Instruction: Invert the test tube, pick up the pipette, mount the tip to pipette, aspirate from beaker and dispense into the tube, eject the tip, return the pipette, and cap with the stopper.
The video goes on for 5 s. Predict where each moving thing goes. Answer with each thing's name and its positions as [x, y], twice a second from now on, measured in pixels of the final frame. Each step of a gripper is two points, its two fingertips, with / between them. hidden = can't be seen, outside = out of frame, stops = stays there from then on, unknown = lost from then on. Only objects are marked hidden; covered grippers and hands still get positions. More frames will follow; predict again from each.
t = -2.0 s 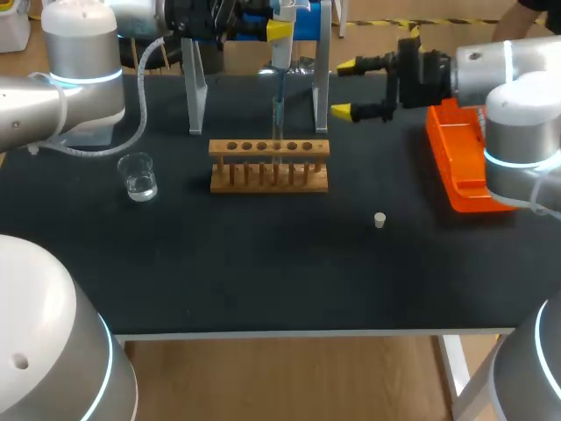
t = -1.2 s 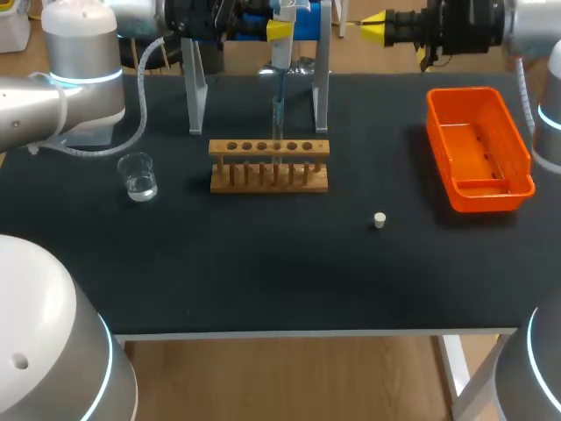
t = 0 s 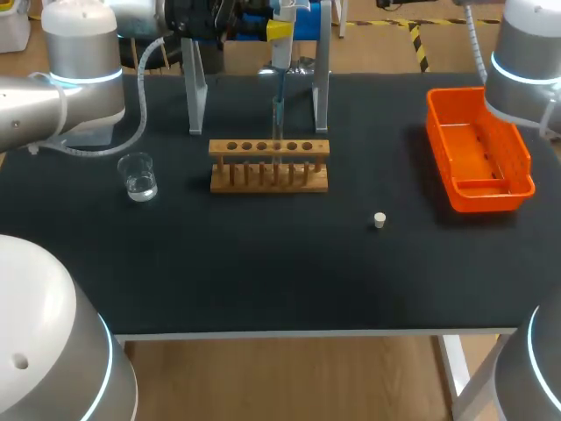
robot's right gripper: outside outside outside outside outside outside outside outside [355, 48]/[355, 12] [323, 106]/[325, 72] [298, 124]/[299, 92]

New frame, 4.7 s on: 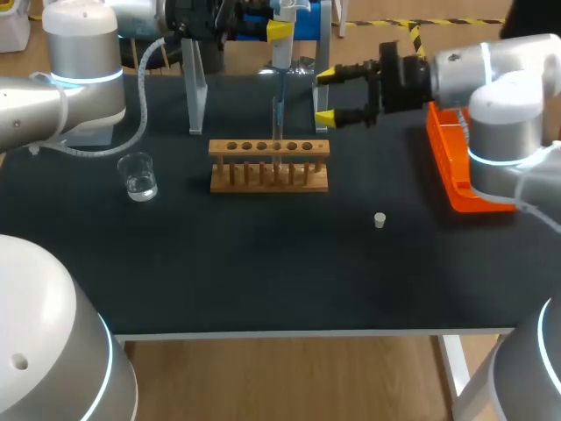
white and blue pipette: [282, 49] [282, 49] [282, 49] [282, 49] [282, 49] [282, 49] [282, 49] [284, 45] [286, 38] [289, 29] [291, 19]
robot's left gripper: [295, 15]/[293, 25] [295, 15]/[293, 25] [295, 15]/[293, 25] [295, 15]/[293, 25] [295, 15]/[293, 25] [295, 15]/[293, 25] [295, 15]/[293, 25] [298, 10]/[295, 20] [301, 4]/[298, 14] outside/[302, 2] outside
robot's right gripper: [312, 116]/[313, 83] [289, 129]/[290, 96] [273, 135]/[275, 103] [262, 140]/[266, 107] [257, 143]/[261, 110] stops

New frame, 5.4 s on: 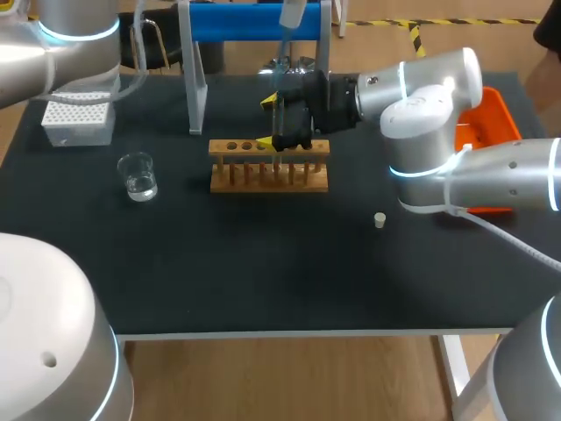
white and blue pipette: [293, 11] [280, 56] [268, 101] [281, 112] [285, 118] stops
robot's left gripper: outside outside/[260, 8] [281, 69]/[281, 82] [294, 79]/[295, 91] [297, 85]/[299, 95] stops
robot's right gripper: [256, 142]/[259, 109] [256, 142]/[259, 109] [255, 142]/[259, 109] [255, 142]/[259, 109] [255, 142]/[259, 109] [257, 140]/[261, 107] [284, 140]/[289, 107] [319, 143]/[320, 110] [351, 145]/[345, 115] [329, 137]/[323, 112] [309, 130]/[305, 109]

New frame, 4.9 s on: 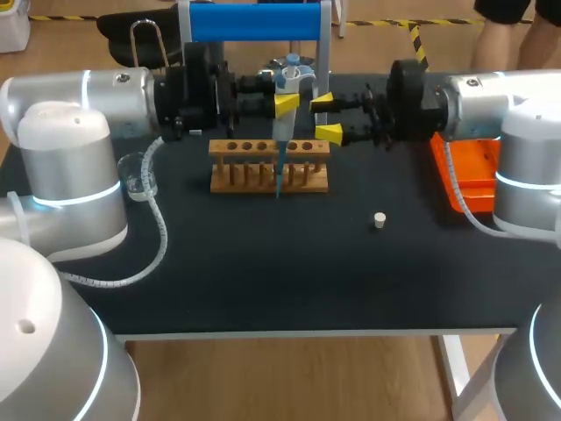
white and blue pipette: [285, 118] [285, 118] [284, 118] [284, 118] [284, 118] [284, 118] [284, 118] [289, 116] [310, 106] [351, 89] [398, 78]
robot's left gripper: [297, 85]/[299, 95] [297, 85]/[299, 95] [297, 85]/[299, 95] [297, 85]/[299, 95] [297, 85]/[299, 95] [297, 85]/[299, 95] [297, 83]/[299, 94] [297, 77]/[301, 102] [295, 71]/[302, 109] stops
robot's right gripper: [312, 131]/[307, 109] [299, 132]/[297, 111] [284, 129]/[283, 110] [278, 125]/[277, 104] [273, 122]/[271, 102] [269, 118]/[266, 101] [268, 116]/[267, 106] [271, 119]/[269, 108] [290, 108]/[287, 98] [337, 91]/[333, 81] [384, 77]/[381, 67]

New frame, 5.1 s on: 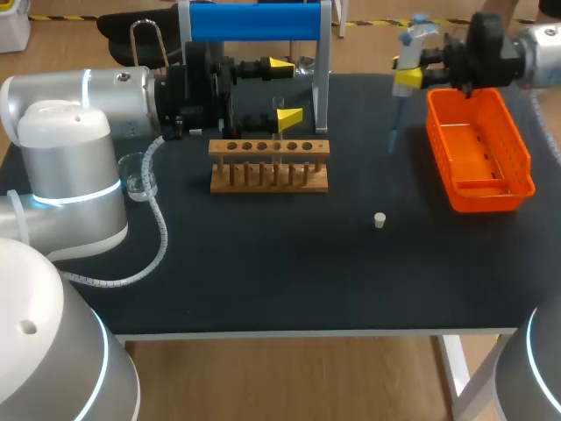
white and blue pipette: [407, 76] [458, 61] [501, 63] [507, 67] [513, 70] stops
robot's right gripper: [393, 75]/[390, 65] [447, 60]/[444, 51] [491, 59]/[488, 50] [510, 63]/[507, 54] stops

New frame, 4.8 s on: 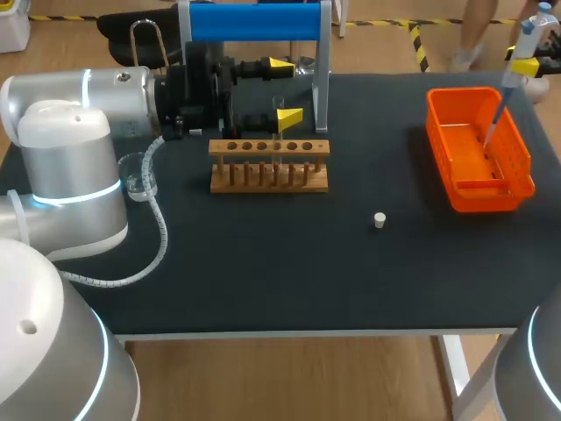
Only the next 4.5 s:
robot's left gripper: [295, 71]/[302, 109] [331, 44]/[341, 83] [398, 17]/[407, 52] [418, 27]/[421, 37] [446, 17]/[446, 17] [485, 9]/[485, 9] [518, 4]/[518, 4] [531, 5]/[531, 5] [528, 10]/[528, 10] [530, 10]/[530, 10]

